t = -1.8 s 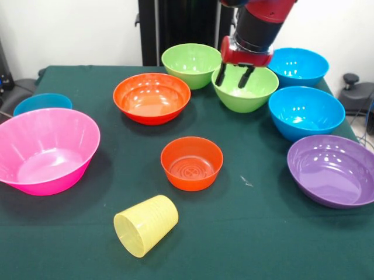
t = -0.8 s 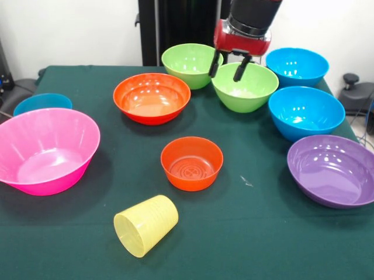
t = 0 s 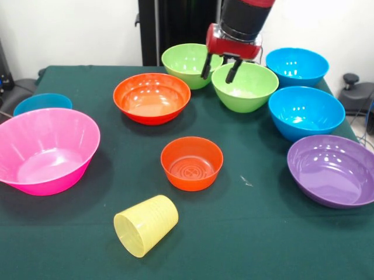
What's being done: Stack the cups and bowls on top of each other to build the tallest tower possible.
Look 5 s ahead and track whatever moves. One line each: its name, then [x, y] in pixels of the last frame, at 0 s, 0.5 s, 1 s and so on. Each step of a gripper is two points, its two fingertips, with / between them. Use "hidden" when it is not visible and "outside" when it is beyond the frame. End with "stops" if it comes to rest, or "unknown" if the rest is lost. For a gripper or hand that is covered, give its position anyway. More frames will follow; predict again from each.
green bowl: [245, 87] [245, 87] [245, 88] [245, 88] [244, 90] [242, 89] [240, 88] [240, 89] [238, 89] [235, 91] [234, 92]
gripper: [227, 83]/[209, 80] [222, 89]/[205, 86] [221, 92]/[204, 90] [216, 93]/[200, 90] [216, 92]/[200, 89] [215, 93]/[199, 90] [211, 94]/[205, 92] [211, 94]/[205, 92] [210, 94]/[203, 93] [207, 96]/[191, 92] [206, 97]/[189, 93]

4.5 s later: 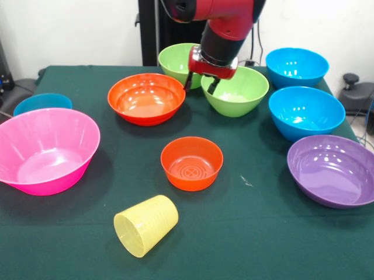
green bowl: [235, 91] [234, 92] [233, 92] [232, 93] [233, 93] [231, 95] [221, 103] [204, 106] [200, 103] [201, 100] [203, 93]
gripper: [207, 96]/[191, 92] [206, 97]/[189, 93] [207, 97]/[190, 93] [200, 95]/[200, 95] [201, 95]/[201, 95] [200, 96]/[200, 96] [194, 90]/[194, 90] [180, 82]/[180, 82] [172, 80]/[172, 80] [175, 79]/[175, 79] [172, 69]/[172, 69]

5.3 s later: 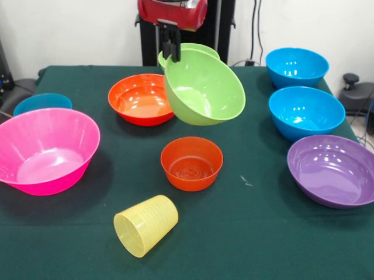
green bowl: [205, 87] [218, 88] [214, 90] [203, 92] [201, 98] [210, 108] [208, 110] [208, 114] [209, 123] [210, 130] [207, 134]
gripper: [173, 61]/[173, 61] [185, 63]/[185, 63] [181, 66]/[181, 66] [169, 66]/[169, 66] [166, 73]/[166, 73] [174, 85]/[174, 85] [173, 87]/[173, 87] [172, 88]/[172, 88] [173, 100]/[173, 100] [175, 108]/[175, 108] [174, 113]/[174, 113]

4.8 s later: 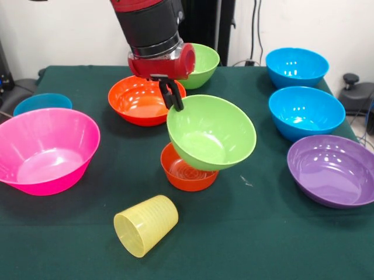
green bowl: [211, 132] [203, 136] [196, 139] stops
gripper: [176, 111]/[176, 111] [170, 115]/[170, 115] [164, 119]/[164, 119] [165, 119]/[165, 119] [165, 119]/[165, 119] [165, 119]/[165, 119] [168, 118]/[163, 118] [175, 117]/[156, 116] [173, 116]/[154, 115] [168, 119]/[148, 118] [153, 119]/[132, 117]

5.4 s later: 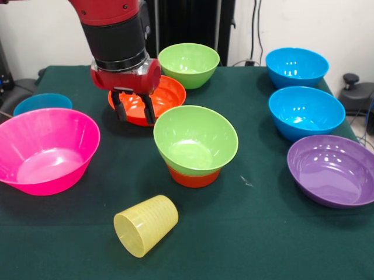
green bowl: [196, 141] [196, 141] [196, 141] [195, 141] [191, 142] [182, 141] [183, 141] [187, 143] stops
small orange bowl: [193, 160] [193, 160] [193, 160] [193, 161] [191, 161] [186, 160] stops
gripper: [149, 124]/[128, 121] [157, 127]/[136, 124] [156, 125]/[134, 123] [158, 131]/[138, 128] [159, 137]/[140, 134] [160, 142]/[141, 139] [155, 138]/[136, 135] [150, 100]/[128, 95] [164, 84]/[139, 78] [154, 105]/[131, 101] [150, 125]/[129, 120]

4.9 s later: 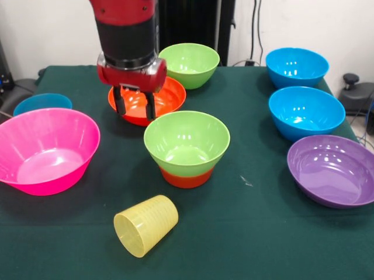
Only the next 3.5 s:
gripper: [149, 122]/[128, 118] [154, 135]/[134, 131] [148, 141]/[127, 136] [141, 143]/[120, 138] [131, 132]/[109, 127] [128, 129]/[106, 124] stops

